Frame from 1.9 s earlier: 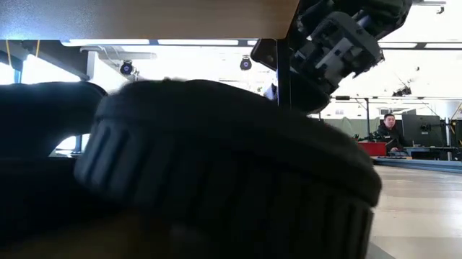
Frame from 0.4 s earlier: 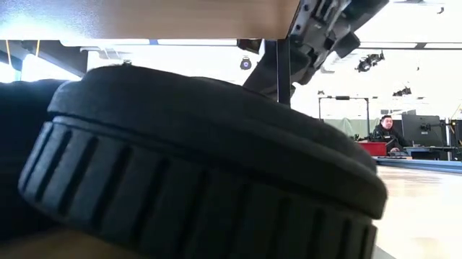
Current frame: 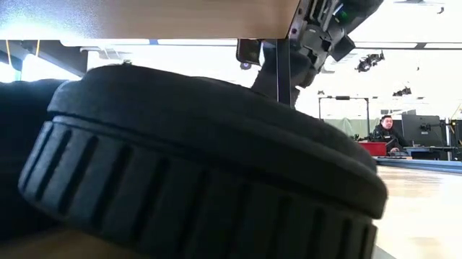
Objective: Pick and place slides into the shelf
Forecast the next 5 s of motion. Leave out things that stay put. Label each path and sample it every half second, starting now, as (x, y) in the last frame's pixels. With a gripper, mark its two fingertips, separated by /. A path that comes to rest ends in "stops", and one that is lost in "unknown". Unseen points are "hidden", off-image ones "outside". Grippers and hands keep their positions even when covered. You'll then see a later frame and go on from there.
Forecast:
black slide sandal: (207, 164) (207, 164) (207, 160) (206, 157) (206, 156) (211, 126) (217, 97) (219, 166) (220, 175) (224, 175) (224, 175)
robot's right gripper: (248, 104)/(248, 104) (253, 139)/(253, 139) (248, 137)/(248, 137) (248, 124)/(248, 124) (233, 148)/(233, 148) (228, 170)/(228, 170) (223, 173)/(223, 173) (226, 163)/(226, 163) (226, 157)/(226, 157) (225, 137)/(225, 137) (234, 164)/(234, 164)

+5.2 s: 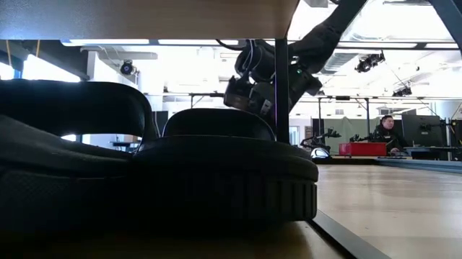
black slide sandal: (224, 175) (219, 184) (227, 177) (227, 175) (227, 177) (227, 181) (227, 185) (227, 189) stops
black slide sandal: (71, 161) (59, 160) (29, 155) stops
robot's right gripper: (229, 161)/(229, 161) (234, 161)/(234, 161) (239, 164)/(239, 164) (238, 165)/(238, 165) (238, 165)/(238, 165) (238, 166)/(238, 166) (237, 166)/(237, 166) (228, 160)/(228, 160) (213, 107)/(209, 121) (189, 147)/(188, 164) (167, 137)/(165, 158)

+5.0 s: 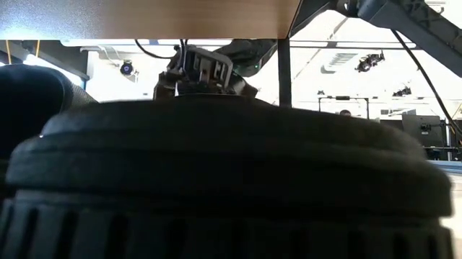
black slide sandal: (227, 189) (227, 189) (227, 189) (227, 189) (227, 189) (227, 190) (212, 189) (205, 188) (170, 185) (159, 182) (157, 176)
black slide sandal: (29, 155) (29, 155) (29, 155) (29, 155) (29, 155) (31, 155) (49, 150) (51, 152) (55, 154) stops
wooden shelf with black metal frame: (175, 94) (175, 94) (175, 94) (175, 94) (175, 94) (175, 94) (175, 94) (173, 94) (170, 95) (167, 98) (168, 100)
robot's right gripper: (167, 137)/(165, 158) (159, 117)/(154, 144) (146, 135)/(144, 160) (148, 135)/(144, 161) (145, 149)/(142, 172) (140, 160)/(139, 173) (136, 171)/(136, 171) (132, 169)/(132, 170) (134, 169)/(134, 170) stops

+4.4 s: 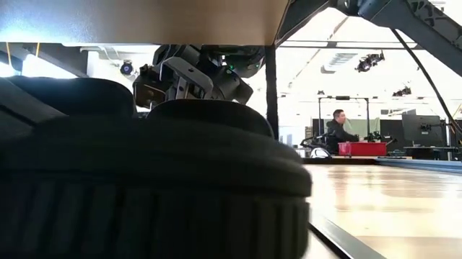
black slide sandal: (159, 183) (158, 177) (156, 171) (155, 166) stops
robot's left gripper: outside outside outside outside outside outside outside outside outside outside (161, 3)/outside
robot's right gripper: (135, 171)/(135, 171) (135, 172)/(135, 172) (135, 165)/(135, 165) (136, 160)/(136, 160) (136, 156)/(138, 158) (137, 147)/(139, 149) (155, 144)/(157, 144) (186, 99)/(187, 98) (238, 54)/(237, 58) (250, 59)/(249, 59) (263, 94)/(263, 94)

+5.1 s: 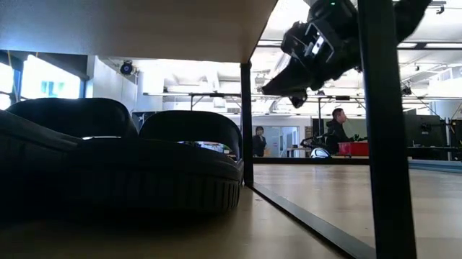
black slide sandal: (155, 166) (155, 166) (155, 166) (155, 166) (155, 166) (155, 166) (145, 170) (129, 177) (126, 178) (139, 179) (188, 183)
black slide sandal: (59, 156) (59, 156) (59, 156) (59, 156) (59, 156) (59, 156) (53, 158) (45, 159) (43, 160) stops
robot's left gripper: (166, 18)/(168, 16) (176, 39)/(176, 39) stops
robot's right gripper: (263, 92)/(263, 92) (255, 105)/(255, 105) (246, 100)/(246, 100) (254, 102)/(254, 102) (262, 96)/(262, 96) (255, 109)/(255, 109) (254, 93)/(254, 93) (261, 89)/(261, 89) (255, 122)/(255, 122) (225, 155)/(225, 155) (211, 172)/(211, 172)

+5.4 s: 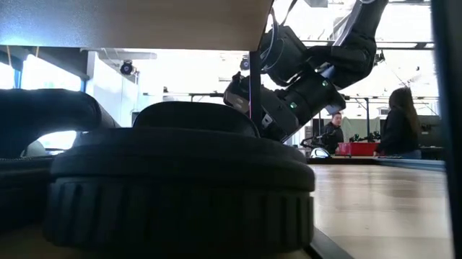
black slide sandal: (182, 183) (136, 185) (131, 187) stops
robot's left gripper: (175, 38)/(175, 38) (175, 38)/(175, 38) (175, 38)/(175, 38) (184, 22)/(184, 22) outside outside outside outside outside outside outside
robot's right gripper: (212, 175)/(212, 175) (216, 176)/(216, 176) (217, 159)/(217, 159) (224, 147)/(224, 147) (251, 85)/(251, 85) (257, 42)/(257, 42) outside outside outside outside outside

